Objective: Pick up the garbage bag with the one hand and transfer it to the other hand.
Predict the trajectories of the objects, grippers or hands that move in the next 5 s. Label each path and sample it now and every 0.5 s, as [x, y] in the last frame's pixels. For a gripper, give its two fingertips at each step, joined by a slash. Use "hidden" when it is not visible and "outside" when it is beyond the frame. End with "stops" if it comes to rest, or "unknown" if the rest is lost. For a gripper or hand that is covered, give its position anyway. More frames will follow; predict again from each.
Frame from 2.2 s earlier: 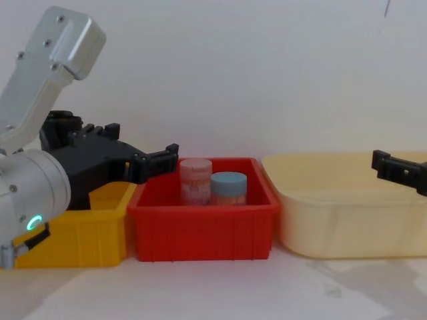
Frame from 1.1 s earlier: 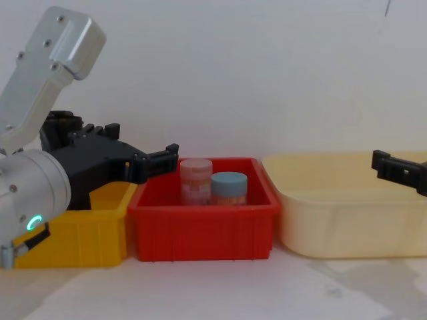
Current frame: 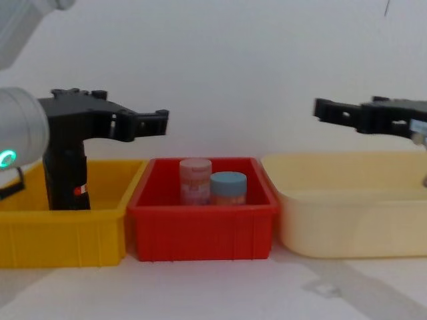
left gripper: [164, 123]/[101, 101] [97, 138]/[29, 120] [41, 148]/[0, 143] [46, 148]/[3, 144] [62, 150]/[15, 145] [80, 151]/[33, 145] [95, 153]/[51, 147] [100, 153]/[56, 148] stops
right gripper: [318, 108]/[375, 105] [252, 91]/[292, 89] [221, 92]/[254, 90] [216, 100]/[246, 97] [217, 109]/[247, 106] [217, 116]/[247, 112] [216, 127]/[246, 122] [213, 145]/[244, 138] [204, 160]/[234, 151] [199, 172]/[228, 162] [199, 178]/[224, 169]

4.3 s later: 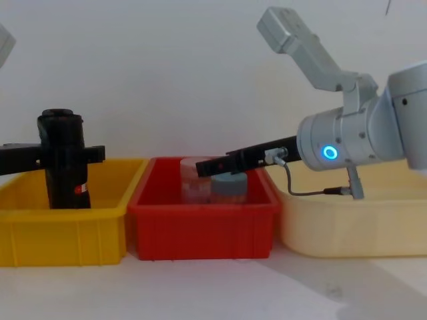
black garbage bag roll: [66, 176] [66, 176] [66, 176] [66, 176] [66, 176] [67, 176] [69, 176] [74, 161] [106, 122] [166, 83] [227, 43]
blue-lidded toothpick jar: [229, 205] [229, 205] [229, 205] [229, 205] [228, 205] [228, 205] [228, 205] [229, 193] [253, 160] [311, 120] [368, 80]
left gripper: [102, 153]/[59, 148] [102, 153]/[59, 148] [102, 153]/[59, 148] [102, 153]/[59, 148] [100, 153]/[61, 148] [95, 153]/[69, 149] [91, 153]/[75, 149] [96, 137]/[80, 134] [126, 98]/[110, 97] [183, 60]/[167, 60] [240, 23]/[224, 22]
right gripper: [199, 169]/[230, 159] [199, 175]/[225, 167] [199, 182]/[221, 174] [202, 188]/[230, 179] [205, 189]/[229, 180] [209, 188]/[225, 181] [209, 188]/[224, 181] [211, 174]/[225, 168] [237, 138]/[251, 133] [295, 99]/[311, 95] [353, 60]/[371, 56]

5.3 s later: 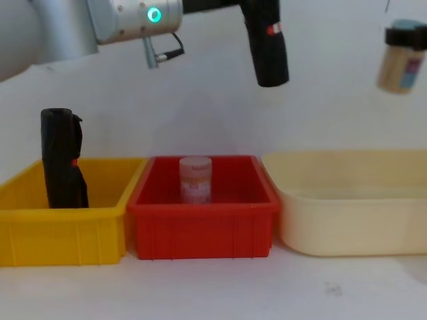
black garbage bag roll: [264, 20] [280, 32] [288, 37] stops
blue-lidded toothpick jar: [402, 57] [419, 150] hidden hidden hidden hidden hidden hidden hidden hidden hidden
left gripper: [275, 0]/[259, 0] [295, 3]/[279, 5] [306, 5]/[290, 7] stops
right gripper: [388, 37]/[407, 33] [410, 78]/[421, 76] [414, 98]/[426, 95] [391, 97]/[426, 89] [337, 94]/[384, 79] [304, 91]/[352, 70] [294, 85]/[344, 59] [284, 81]/[334, 55] [275, 80]/[325, 56] [267, 81]/[315, 58] [267, 80]/[308, 60]

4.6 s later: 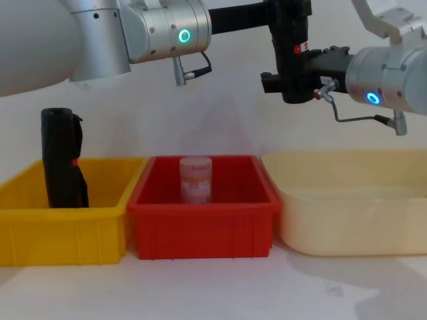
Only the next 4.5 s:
black garbage bag roll: [290, 38] [289, 39] [288, 39] [286, 40] [301, 40] [347, 47] [379, 90] [392, 153] [392, 169] [390, 171]
left gripper: [308, 7]/[292, 9] [308, 7]/[292, 9] [308, 7]/[292, 9] [312, 6]/[284, 8] [316, 5]/[276, 6] stops
right gripper: [265, 82]/[314, 58] [268, 80]/[306, 61] [271, 78]/[299, 64] [272, 77]/[294, 65] [287, 75]/[310, 64] [332, 82]/[355, 71] [355, 82]/[385, 70] [354, 72]/[396, 59] [350, 65]/[398, 52] [346, 62]/[399, 49]

